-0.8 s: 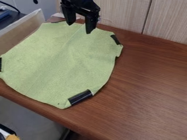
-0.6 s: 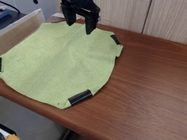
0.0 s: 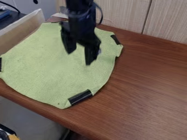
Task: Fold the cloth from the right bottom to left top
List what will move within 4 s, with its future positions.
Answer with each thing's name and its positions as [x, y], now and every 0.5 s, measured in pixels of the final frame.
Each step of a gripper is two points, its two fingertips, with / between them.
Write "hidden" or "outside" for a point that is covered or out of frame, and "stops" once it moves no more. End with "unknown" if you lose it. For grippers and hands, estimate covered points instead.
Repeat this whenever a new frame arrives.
green cloth with black tape: [61, 63] [61, 63] [61, 63] [62, 63] [62, 58] [62, 53] [62, 51] stops
black robot gripper: [71, 52]/[89, 64] [68, 74]/[83, 90] [75, 88]/[86, 102] [78, 95]/[84, 102] [75, 78]/[79, 80] [68, 55]/[71, 56] [60, 42]/[64, 44] [56, 39]/[67, 44] [53, 37]/[70, 44]

